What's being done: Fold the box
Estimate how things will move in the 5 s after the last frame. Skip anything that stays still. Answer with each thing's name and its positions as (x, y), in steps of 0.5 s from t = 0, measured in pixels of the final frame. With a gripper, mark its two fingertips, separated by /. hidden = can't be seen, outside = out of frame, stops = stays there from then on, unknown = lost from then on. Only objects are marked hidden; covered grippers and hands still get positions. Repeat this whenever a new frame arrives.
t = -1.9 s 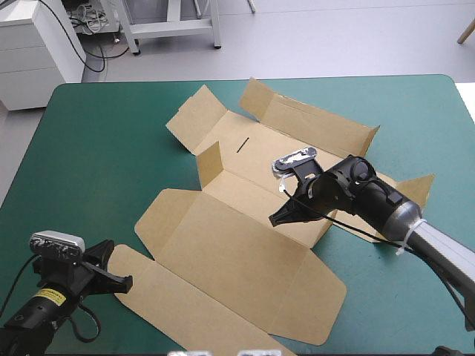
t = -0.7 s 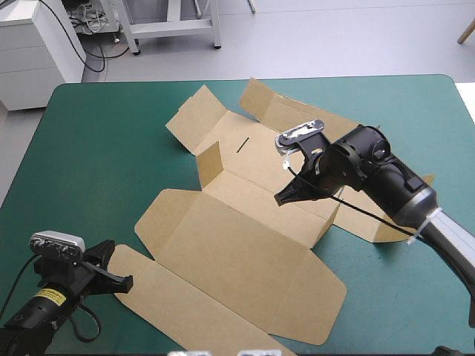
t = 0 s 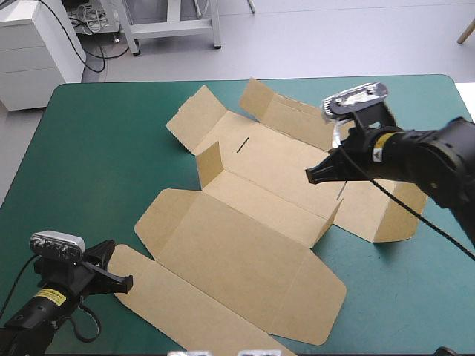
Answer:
right gripper: (331, 154)/(335, 151) (356, 166)/(360, 161) (363, 190)/(367, 185) (361, 192)/(364, 186) (356, 192)/(362, 187) (349, 193)/(371, 186) (339, 202)/(379, 199) (320, 199)/(367, 208) (327, 209)/(373, 222) (322, 218)/(364, 234) (319, 217)/(351, 230)

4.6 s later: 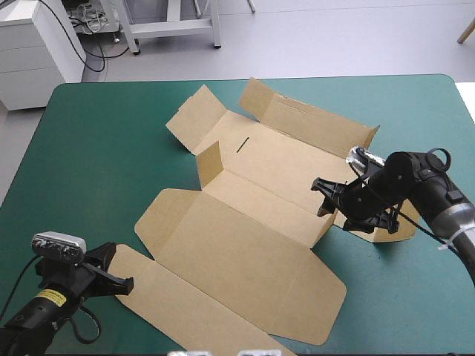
brown cardboard box: (266, 218) (266, 218) (267, 220) (274, 223) (279, 224) (260, 218) (233, 240) (228, 247) stops
right gripper: (319, 215)/(361, 231) (319, 218)/(348, 229) (330, 224)/(335, 226) (341, 214)/(344, 215) (348, 199)/(351, 199) (307, 162)/(309, 160) (243, 166)/(243, 162) (224, 171)/(224, 167) (225, 171)/(225, 165) (290, 159)/(301, 144) (364, 155)/(388, 130)

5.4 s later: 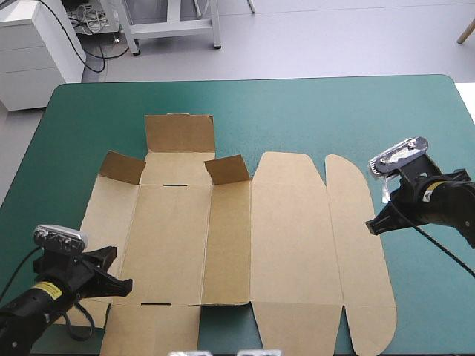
left gripper: (110, 247)/(116, 249) (79, 219)/(83, 223) (48, 190)/(49, 197) (23, 181)/(28, 188) (36, 192)/(37, 205) (56, 206)/(47, 218) (73, 221)/(53, 232) (91, 241)/(70, 251) (110, 257)/(87, 265) (119, 258)/(97, 266) (114, 260)/(103, 264)

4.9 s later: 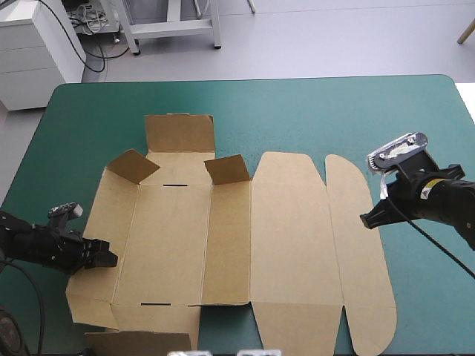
brown cardboard box: (232, 248) (233, 249) (231, 247) (232, 238) (256, 229) (278, 225) (294, 227) (300, 232) (305, 235) stops
left gripper: (116, 260)/(101, 264) (109, 261)/(107, 263) (106, 257)/(104, 260) (110, 235)/(108, 237) (150, 197)/(147, 199) (204, 161)/(202, 161) (247, 142)/(247, 139) (260, 144)/(260, 140) (270, 145)/(270, 141) stops
right gripper: (373, 208)/(401, 185) (373, 208)/(401, 185) (373, 208)/(401, 185) (373, 208)/(400, 186) (372, 209)/(399, 187) (371, 210)/(398, 188) (371, 211)/(398, 188) (371, 210)/(398, 188) (372, 205)/(399, 183) (378, 178)/(407, 162) (383, 151)/(414, 141)

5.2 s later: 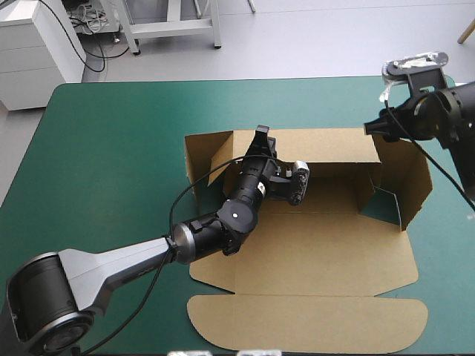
right gripper: (386, 139)/(418, 131) (410, 113)/(421, 108) (392, 124)/(398, 118) (389, 142)/(393, 138) (386, 155)/(389, 151) (377, 167)/(380, 162) (367, 178)/(371, 172) (358, 189)/(362, 183) (353, 165)/(357, 160) (354, 166)/(359, 161) (355, 176)/(364, 167)

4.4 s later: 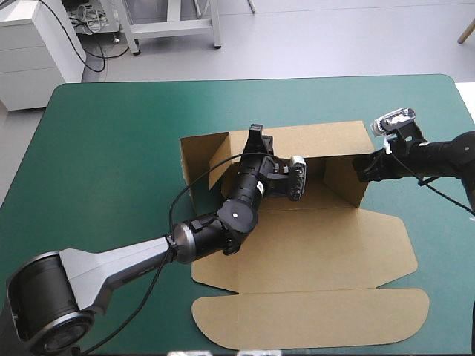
brown cardboard box: (298, 233) (298, 232) (299, 232) (300, 232) (299, 233) (297, 237) (294, 241) (281, 240) (275, 230) (275, 222) (275, 222)
left gripper: (268, 142)/(268, 139) (268, 142)/(268, 139) (267, 142)/(267, 138) (267, 142)/(267, 138) (273, 142)/(272, 136) (285, 143)/(281, 134) (280, 132)/(274, 122) (142, 104)/(142, 104) (84, 118)/(88, 120) (82, 132)/(85, 133) (86, 136)/(89, 137)
right gripper: (353, 165)/(358, 160) (355, 175)/(363, 167) (353, 179)/(364, 167) (351, 182)/(364, 168) (352, 180)/(365, 169) (354, 175)/(366, 169) (356, 170)/(367, 170) (339, 162)/(346, 163) (323, 151)/(331, 151) (318, 137)/(330, 137) (325, 131)/(339, 131)

